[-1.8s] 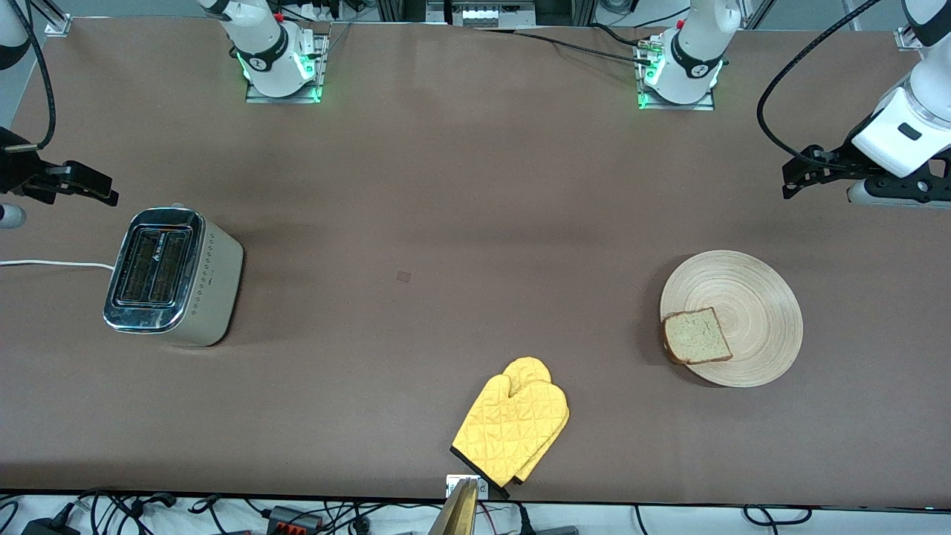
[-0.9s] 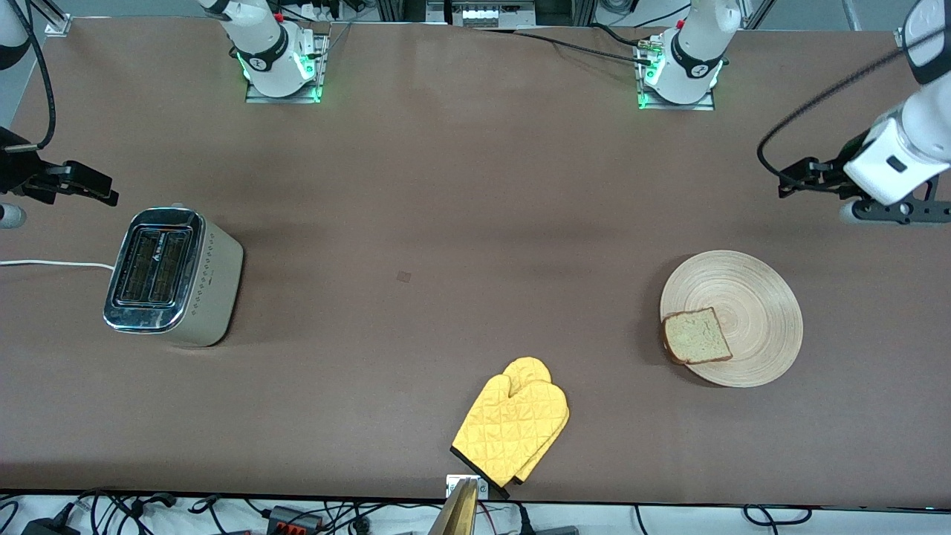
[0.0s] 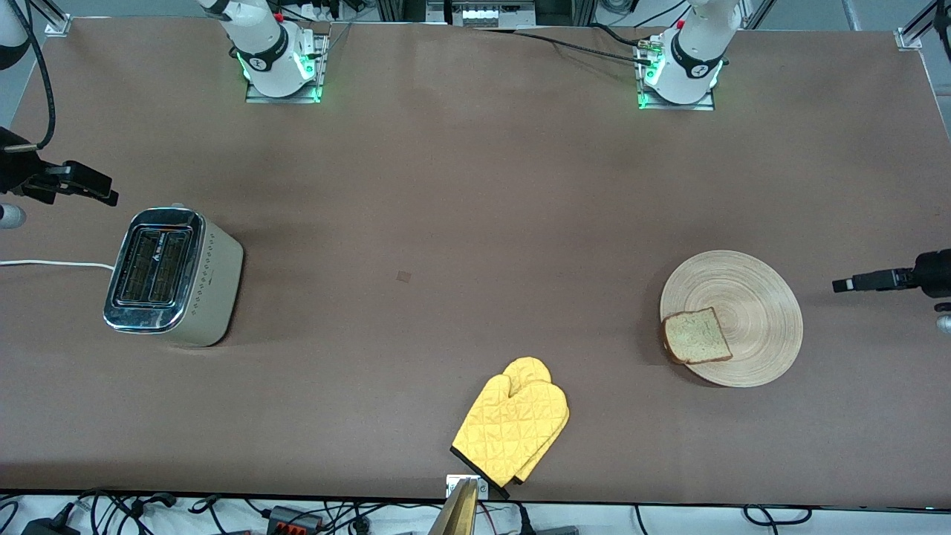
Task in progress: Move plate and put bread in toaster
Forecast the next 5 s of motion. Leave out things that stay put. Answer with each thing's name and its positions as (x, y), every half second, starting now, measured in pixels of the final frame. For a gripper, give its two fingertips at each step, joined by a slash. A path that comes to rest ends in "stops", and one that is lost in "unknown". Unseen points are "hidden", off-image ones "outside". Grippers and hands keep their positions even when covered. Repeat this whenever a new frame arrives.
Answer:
round wooden plate: (731, 318) (731, 318) (728, 316) (710, 305) (692, 294) (636, 278) (537, 270) (466, 273) (456, 269) stops
slice of bread: (697, 336) (697, 336) (693, 333) (674, 319) (654, 305) (596, 282) (494, 272) (423, 278) (416, 275) stops
robot's left gripper: (834, 288)/(859, 288) (807, 312)/(813, 316) (791, 317)/(794, 321) (785, 319)/(786, 320) (772, 311)/(772, 312) (691, 301)/(691, 302) (582, 296)/(582, 298) (517, 293)/(518, 294) (509, 289)/(516, 295) (583, 286)/(594, 306) (659, 278)/(681, 305)
robot's right gripper: (56, 199)/(113, 200) (55, 198)/(112, 200) (54, 198)/(112, 200) (54, 198)/(112, 200) (54, 198)/(111, 200) (53, 198)/(110, 200) (52, 198)/(110, 200) (53, 198)/(110, 200) (58, 202)/(115, 204) (84, 214)/(138, 215) (195, 239)/(235, 245)

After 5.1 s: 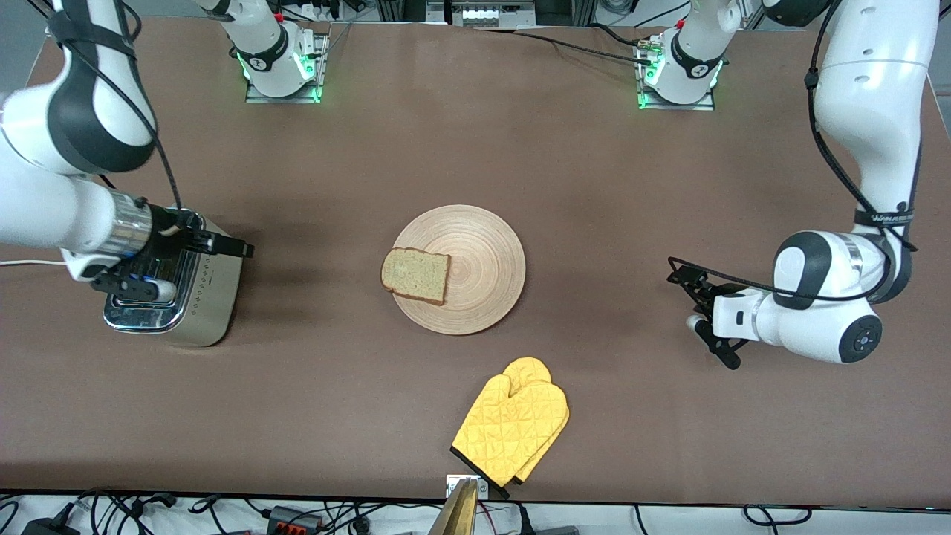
robot's left gripper: (671, 277)/(696, 304) (723, 256)/(759, 283) (789, 249)/(840, 278) (791, 242)/(851, 264) (779, 246)/(839, 258) (778, 246)/(839, 257) (764, 234)/(826, 248) (790, 215)/(858, 228) (794, 202)/(860, 212) (785, 170)/(848, 170) (784, 175)/(847, 175)
robot's right gripper: (210, 245)/(250, 252) (289, 261)/(321, 275) (327, 265)/(355, 280) (346, 258)/(373, 271) (357, 260)/(381, 270) (359, 262)/(382, 271) (372, 266)/(391, 273) (382, 268)/(399, 274) (382, 271)/(397, 276) stops

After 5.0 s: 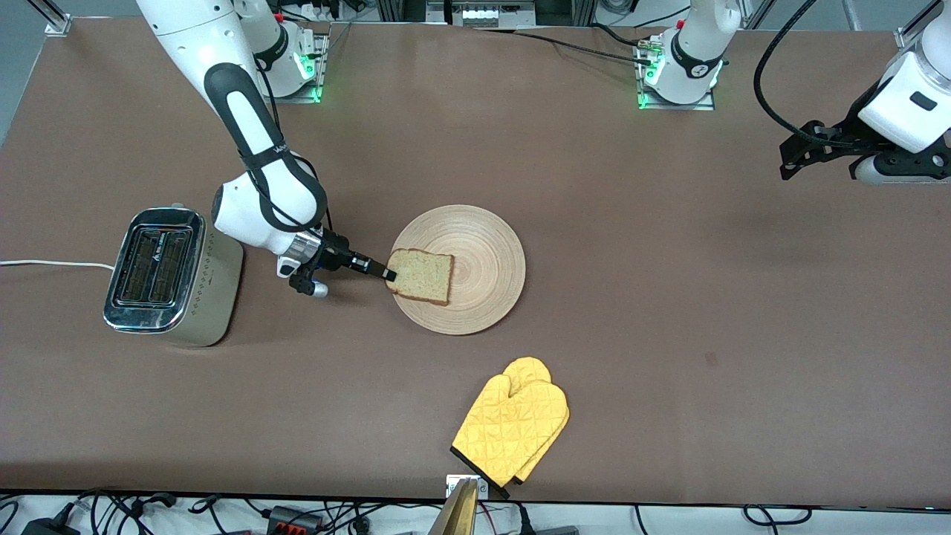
slice of bread: (421, 276) (420, 277) (416, 281) (405, 291) (340, 280) (262, 263) (187, 249) (144, 255) (138, 260) (144, 268) (148, 270)
robot's left gripper: (784, 175)/(847, 175) (777, 175)/(839, 175) (771, 177)/(833, 178) (768, 178)/(829, 179) (767, 179)/(828, 180) stops
robot's right gripper: (386, 274)/(394, 277) (389, 275)/(391, 276) (384, 282)/(387, 282) (373, 292)/(375, 293) (329, 287)/(332, 287) (226, 263)/(230, 263) (144, 255)/(149, 255) (104, 265)/(109, 265) (109, 270)/(114, 270) (115, 279)/(120, 279) (120, 282)/(125, 281)

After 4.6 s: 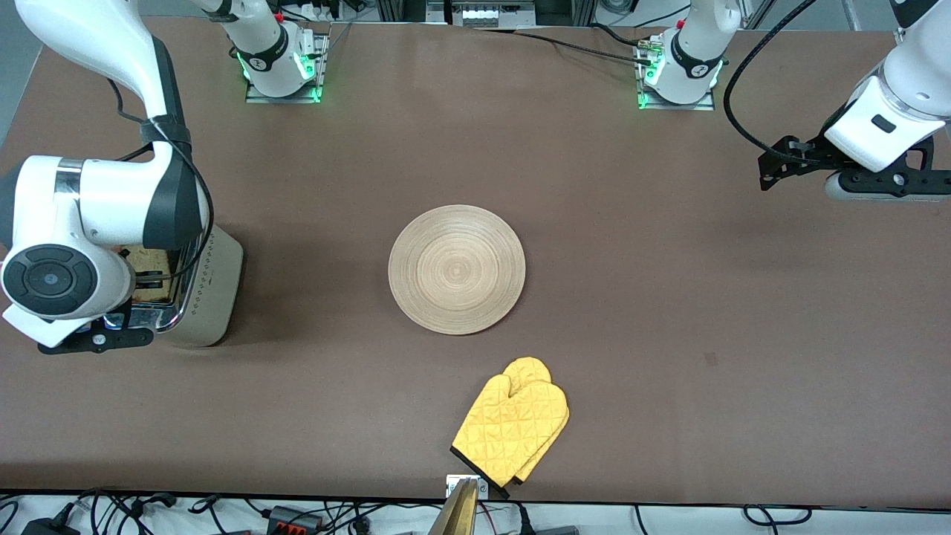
robot's right gripper: (118, 281)/(123, 281) (120, 282)/(125, 282) (119, 287)/(139, 286) (99, 288)/(162, 286) (97, 274)/(156, 274) (94, 265)/(147, 266) (97, 263)/(151, 262) (57, 234)/(110, 238) (44, 222)/(102, 225) (43, 218)/(102, 221) (52, 219)/(111, 221)

